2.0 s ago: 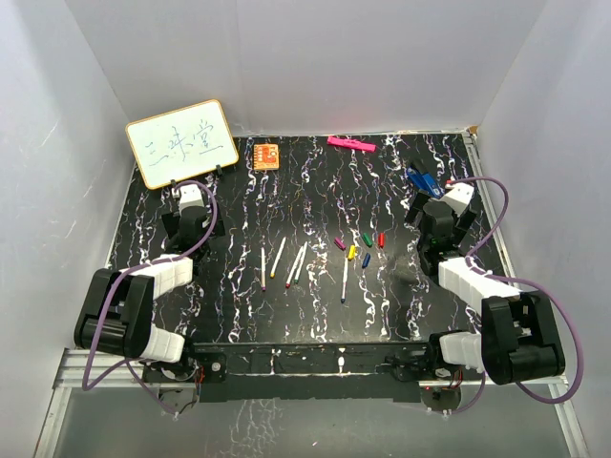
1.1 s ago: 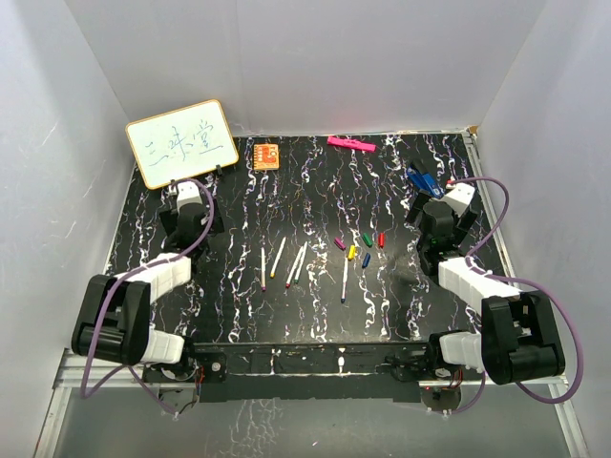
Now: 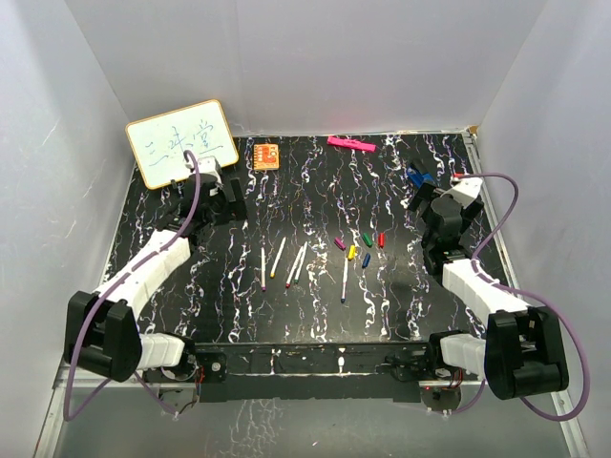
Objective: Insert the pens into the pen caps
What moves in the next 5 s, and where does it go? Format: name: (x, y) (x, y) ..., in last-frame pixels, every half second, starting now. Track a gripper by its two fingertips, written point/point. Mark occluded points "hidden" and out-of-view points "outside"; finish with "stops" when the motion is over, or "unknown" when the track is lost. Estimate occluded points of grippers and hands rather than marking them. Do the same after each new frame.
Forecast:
robot's left gripper: (213, 211)/(244, 206) (236, 247)/(263, 246) (245, 261)/(262, 262) (247, 263)/(265, 264) (249, 267)/(265, 267) (256, 272)/(267, 273) (260, 272)/(268, 273) (261, 274)/(268, 275) (265, 275)/(266, 275) stops
robot's right gripper: (423, 192)/(455, 205) (414, 189)/(445, 200) (413, 191)/(444, 202) (411, 192)/(442, 202) (410, 192)/(441, 202) (410, 192)/(441, 203) (410, 192)/(441, 202) (409, 194)/(440, 204) (409, 195)/(440, 205) (400, 197)/(430, 204) (372, 210)/(389, 210)

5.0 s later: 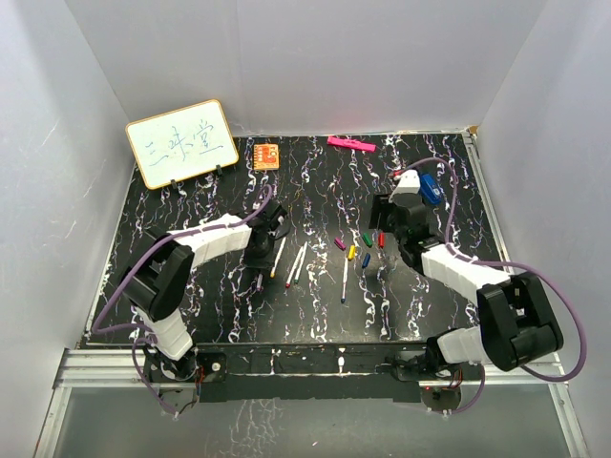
white pen with purple end: (262, 268) (246, 266) (249, 262) (253, 257) (255, 255) (254, 255) (254, 255) (254, 254) (254, 253) (253, 253) (258, 248)
robot's left gripper: (261, 273)/(263, 273) (246, 269)/(247, 269) (252, 258)/(253, 258) (255, 256)/(256, 256) (255, 256)/(256, 256) (254, 255)/(255, 255) (255, 255)/(256, 255) (255, 254)/(256, 254) (253, 254)/(255, 254) (253, 253)/(254, 253) (258, 249)/(259, 249)
robot's right gripper: (371, 210)/(388, 210) (341, 228)/(355, 224) (333, 239)/(345, 234) (331, 245)/(341, 241) (331, 239)/(336, 237) (327, 240)/(336, 236) (328, 242)/(337, 239) (331, 243)/(338, 241) (331, 246)/(338, 244) (334, 245)/(335, 245) (335, 242)/(336, 242)

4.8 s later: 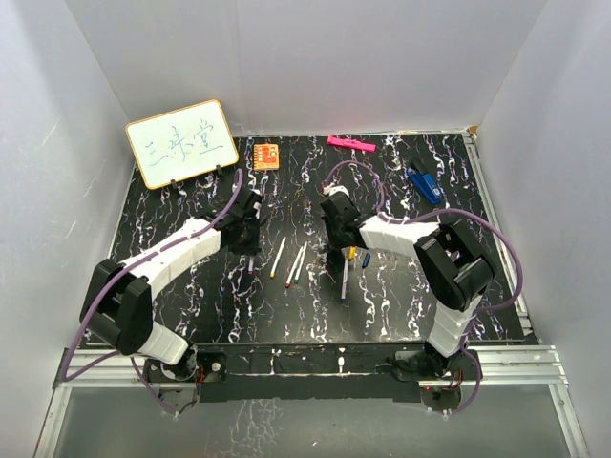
white pen with purple end: (253, 252) (269, 239) (299, 223) (328, 234) (333, 237) (333, 235) (333, 232) (333, 231) stops
purple pen cap: hidden hidden (333, 197) (345, 193) (345, 192) (343, 191) (341, 190) (340, 190) (338, 191) (336, 195) (332, 200)
robot's left gripper: (253, 253)/(255, 253) (270, 242)/(272, 242) (301, 228)/(302, 228) (329, 238)/(329, 238) (334, 239)/(335, 239) (333, 232)/(334, 232) (334, 234)/(335, 234) (333, 233)/(334, 233) stops
robot's right gripper: (334, 244)/(335, 244) (329, 219)/(330, 219) (333, 197)/(334, 196) (346, 193)/(347, 192) (345, 191)/(346, 191) (342, 194)/(343, 194) (342, 189)/(343, 189) (340, 191)/(341, 190) (340, 191)/(341, 190) (337, 193)/(338, 193) (333, 202)/(333, 202)

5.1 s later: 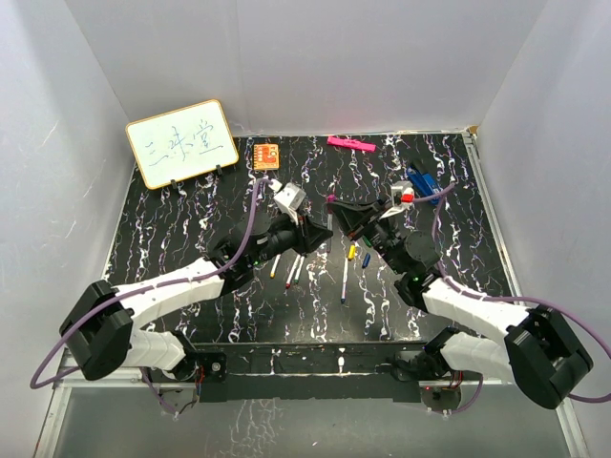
white pen with purple end: (329, 228) (321, 227) (316, 226) (316, 226) (311, 222) (304, 216) (293, 210) (275, 198) (266, 198) (265, 208) (265, 208)
purple pen cap: (330, 201) (316, 198) (314, 199) (314, 199) (308, 196) (302, 191) (291, 187) (273, 177) hidden hidden hidden
robot's left gripper: (330, 229)/(331, 229) (322, 226)/(323, 226) (316, 224)/(317, 225) (315, 224)/(316, 224) (315, 225)/(316, 226) (307, 216)/(308, 217) (295, 217)/(296, 218) (275, 192)/(276, 192) (263, 204)/(264, 203) stops
robot's right gripper: (330, 202)/(331, 202) (315, 200)/(316, 199) (313, 202)/(314, 201) (313, 203)/(314, 202) (314, 206)/(314, 206) (313, 198)/(316, 195) (324, 178)/(353, 165) (341, 166)/(365, 162) (352, 162)/(377, 164) stops

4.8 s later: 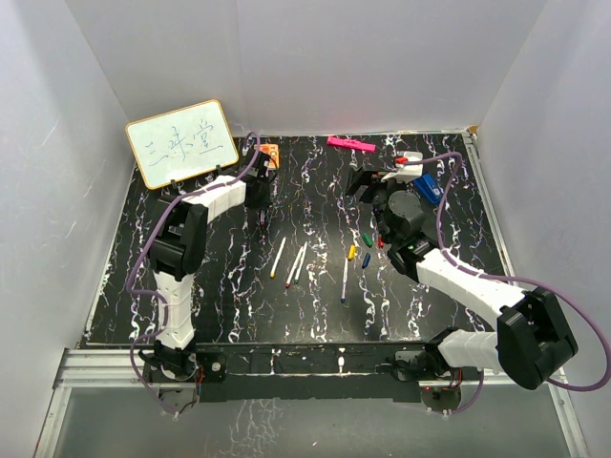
robot's left gripper: (263, 207)/(264, 207) (261, 207)/(266, 206) (260, 201)/(266, 201) (274, 226)/(279, 227) (276, 244)/(283, 245) (273, 254)/(280, 255) (274, 259)/(281, 260) stops
robot's right gripper: (352, 165)/(378, 167) (352, 165)/(378, 167) (355, 165)/(381, 168) (372, 179)/(395, 186) (375, 188)/(398, 195) (370, 189)/(395, 197) (368, 192)/(393, 199) (367, 192)/(391, 199) (367, 192)/(391, 199) (369, 198)/(389, 204) (361, 225)/(374, 229)

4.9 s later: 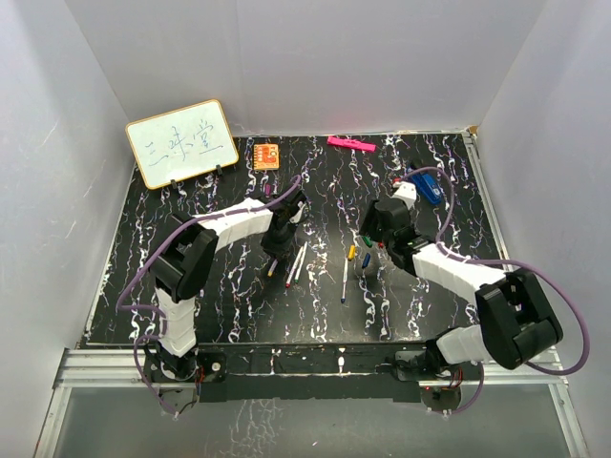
white pen with yellow end: (278, 256) (273, 250) (268, 244) (266, 243) (266, 243) (266, 241) (267, 240) (268, 238) (268, 236) (269, 234) (276, 232)
yellow pen cap: (351, 253) (351, 253) (351, 253) hidden hidden hidden hidden hidden hidden (341, 231) hidden
robot's left gripper: (278, 258)/(278, 259) (269, 247)/(269, 248) (267, 244)/(268, 244) (266, 244)/(266, 244) (266, 244)/(266, 244) (266, 243)/(267, 243) (267, 241)/(267, 242) (268, 236)/(268, 236) stops
robot's right gripper: (363, 222)/(377, 226) (351, 236)/(362, 238) (348, 243)/(355, 244) (350, 247)/(357, 248) (349, 249)/(355, 250) (348, 251)/(352, 251) (347, 248)/(350, 249) (338, 230)/(340, 230) stops

